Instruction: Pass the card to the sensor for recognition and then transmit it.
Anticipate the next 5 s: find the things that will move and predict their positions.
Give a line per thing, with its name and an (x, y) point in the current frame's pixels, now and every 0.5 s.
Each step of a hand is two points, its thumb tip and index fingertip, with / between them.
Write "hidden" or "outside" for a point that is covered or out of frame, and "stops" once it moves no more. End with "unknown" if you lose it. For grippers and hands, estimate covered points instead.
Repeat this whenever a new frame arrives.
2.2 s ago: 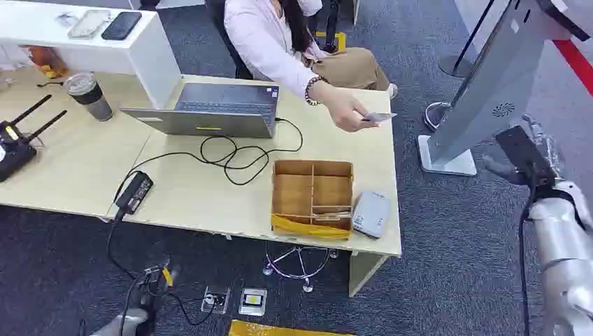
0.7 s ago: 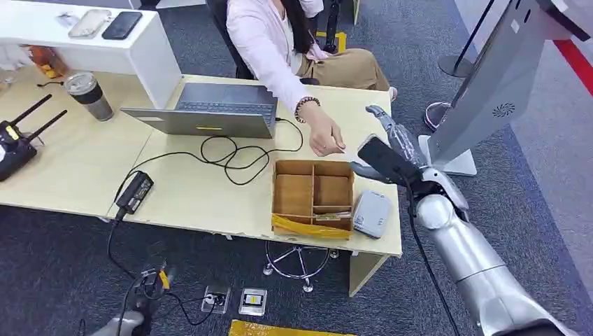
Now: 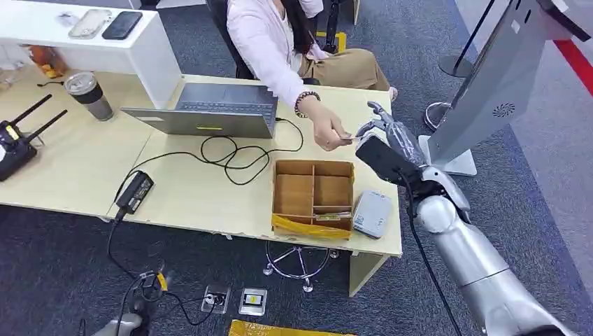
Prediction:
white ID card: (353, 138) (365, 152) (377, 165) (383, 183) (379, 205) (375, 214) (373, 207) (375, 188) (363, 169) (354, 162) (354, 157)
right robot hand: (359, 144)/(358, 135) (370, 155)/(370, 146) (381, 167)/(383, 157) (385, 181)/(387, 171) (382, 198)/(383, 187) (381, 209)/(384, 197) (381, 202)/(384, 190) (380, 181)/(383, 170) (368, 162)/(369, 151) (359, 155)/(359, 145) (358, 151)/(359, 142)
left robot hand: (170, 275)/(156, 247) (168, 277)/(154, 249) (165, 278)/(151, 251) (163, 279)/(150, 252) (164, 278)/(153, 248) (168, 276)/(156, 245) (170, 274)/(158, 245) (175, 269)/(161, 245) (183, 263)/(168, 244) (190, 258)/(177, 242) (196, 255)/(183, 240)
human hand on the left: (348, 136)/(350, 142) (331, 101)/(332, 108) (313, 67)/(314, 75) (284, 42)/(283, 50) (245, 43)/(243, 51) (228, 61)/(228, 68) (226, 68)/(227, 76) (223, 68)/(223, 77) (222, 68)/(223, 77) (223, 67)/(227, 76) (255, 63)/(260, 72)
human hand on the right: outside outside outside outside outside outside outside (337, 43)/(345, 36) (324, 29)/(336, 24) (295, 9)/(297, 10) (286, 28)/(280, 33)

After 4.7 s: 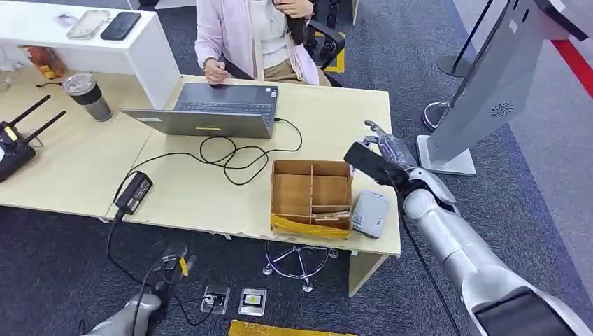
white ID card: (354, 162) (355, 153) hidden hidden hidden hidden hidden (318, 111) stops
right robot hand: (359, 155)/(359, 146) (358, 149)/(359, 139) (355, 148)/(357, 138) (349, 146)/(350, 137) (342, 144)/(342, 135) (360, 154)/(365, 141) (383, 166)/(394, 148) (412, 175)/(432, 150) (414, 200)/(448, 157) (380, 231)/(400, 180) (346, 243)/(362, 186)
left robot hand: (193, 257)/(180, 241) (198, 253)/(185, 239) (199, 252)/(185, 238) (200, 252)/(186, 237) (200, 252)/(187, 237) (191, 254)/(178, 239) (179, 256)/(166, 241) (166, 262)/(155, 244) (155, 269)/(149, 246) stops
human hand on the left: (224, 67)/(229, 76) (276, 60)/(281, 69) (334, 123)/(342, 133) (331, 131)/(336, 142) (328, 140)/(330, 150) (305, 109)/(307, 118) (278, 67)/(280, 75) (257, 27)/(258, 35) (267, 21)/(274, 17) (270, 24)/(274, 11) (261, 17)/(264, 5)
human hand on the right: (281, 1)/(275, 6) (290, 46)/(284, 51) (307, 58)/(313, 68) (310, 59)/(317, 69) (313, 61)/(320, 70) (304, 45)/(305, 52) (292, 25)/(287, 29) (284, 12)/(272, 14) (285, 29)/(274, 34) (282, 26)/(272, 34) (285, 16)/(280, 16)

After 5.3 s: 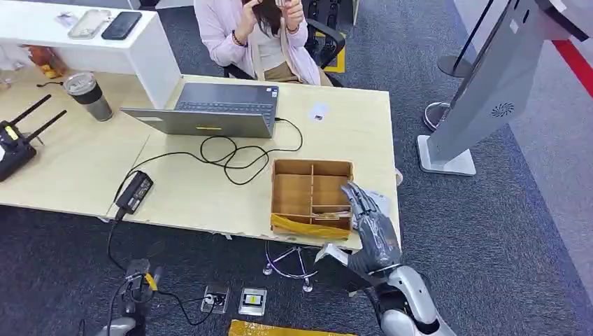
right robot hand: (326, 248)/(343, 187) (321, 242)/(337, 184) (316, 237)/(331, 181) (323, 234)/(341, 180) (329, 232)/(349, 181) (327, 234)/(345, 184) (328, 235)/(342, 191) (340, 228)/(338, 213) (344, 226)/(339, 218) (336, 230)/(340, 204) (330, 236)/(344, 186)
left robot hand: (159, 268)/(153, 244) (163, 265)/(153, 245) (167, 263)/(153, 247) stops
human hand on the right: (288, 9)/(286, 3) (284, 7)/(278, 2) (279, 5)/(270, 2) (310, 29)/(314, 25) (330, 45)/(342, 42) (301, 27)/(303, 32) (279, 11)/(272, 23) (279, 8)/(271, 19) stops

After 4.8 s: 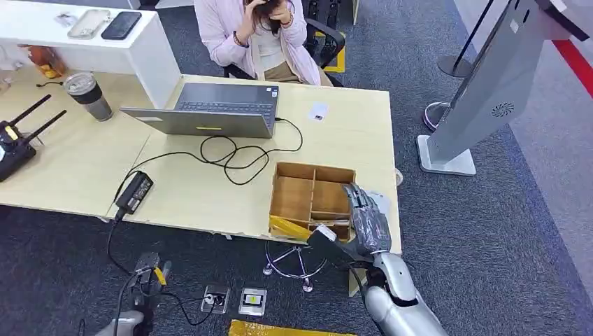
right robot hand: (329, 236)/(344, 186) (331, 236)/(345, 187) (330, 234)/(343, 183) (329, 232)/(341, 180) (330, 232)/(342, 181) (331, 233)/(344, 182) (332, 234)/(343, 183) (330, 237)/(342, 186) (331, 233)/(338, 193) (334, 226)/(334, 205) (333, 226)/(334, 206)
human hand on the left: (256, 10)/(264, 1) (255, 11)/(263, 3) (257, 13)/(265, 4) (260, 15)/(267, 6) (280, 19)/(286, 8) (290, 17)/(289, 5) (278, 15)/(279, 5) (260, 13)/(264, 4) stops
human hand on the right: (279, 6)/(271, 15) (278, 6)/(269, 15) (281, 10)/(272, 19) (285, 14)/(276, 23) (306, 16)/(314, 12) (303, 44)/(309, 55) (294, 19)/(289, 28) (285, 8)/(276, 10) (287, 6)/(279, 1) (283, 6)/(273, 2) (283, 6)/(273, 1)

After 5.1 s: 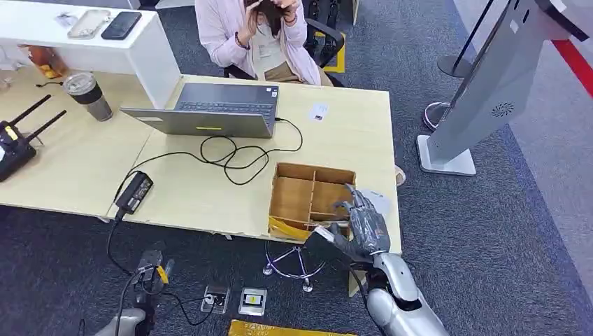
yellow patterned card: (325, 224) (325, 224) (325, 224) (325, 224) (325, 224) (325, 224) (325, 224) (324, 224) (322, 225) (321, 231) (330, 193)
right robot hand: (333, 226)/(334, 206) (328, 239)/(339, 187) (328, 239)/(339, 187) (321, 242)/(330, 188) (313, 244)/(320, 190) (308, 246)/(314, 191) (307, 247)/(312, 193) (308, 244)/(310, 202) (313, 233)/(309, 218) (317, 230)/(309, 224) (327, 194)/(320, 189)
human hand on the left: (256, 12)/(259, 3) (257, 14)/(261, 4) (256, 14)/(260, 5) (256, 14)/(261, 5) (256, 15)/(262, 5) (257, 15)/(263, 6) (258, 16)/(264, 6) (266, 19)/(273, 8) (282, 23)/(290, 15) (294, 30)/(304, 21) (296, 41)/(304, 46)
human hand on the right: (283, 6)/(273, 1) (286, 6)/(277, 1) (277, 5)/(265, 2) (277, 5)/(265, 3) (276, 5)/(265, 4) (278, 6)/(267, 5) (301, 14)/(299, 12) (334, 26)/(342, 23) (334, 26)/(341, 22) (317, 16)/(314, 11) (329, 24)/(325, 23)

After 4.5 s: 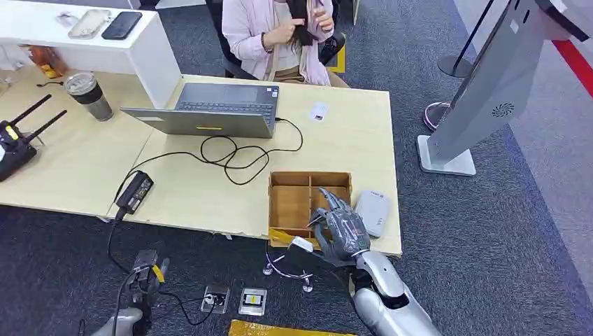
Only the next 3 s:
yellow patterned card: (321, 231) (330, 193) (340, 155) (338, 131) (327, 116) (316, 120) (313, 122)
right robot hand: (317, 230)/(309, 224) (327, 194)/(320, 189) (337, 158)/(330, 154) (334, 142)/(332, 128) (324, 140)/(329, 107) (329, 136)/(349, 84) (427, 150)/(457, 109)
left robot hand: (167, 259)/(154, 244) (171, 256)/(158, 243) (175, 254)/(162, 241) (181, 250)/(168, 238) (187, 246)/(174, 234) (188, 245)/(175, 234) (173, 254)/(162, 241)
human hand on the left: (294, 30)/(304, 21) (296, 41)/(304, 46) (298, 51)/(305, 71) (306, 74)/(311, 93) (320, 104)/(322, 114) (305, 88)/(304, 105) (268, 82)/(262, 95)
human hand on the right: (317, 16)/(314, 11) (329, 24)/(325, 23) (341, 33)/(335, 34) (340, 48)/(336, 53) (332, 68)/(330, 75) (314, 73)/(313, 83) (310, 75)/(309, 84)

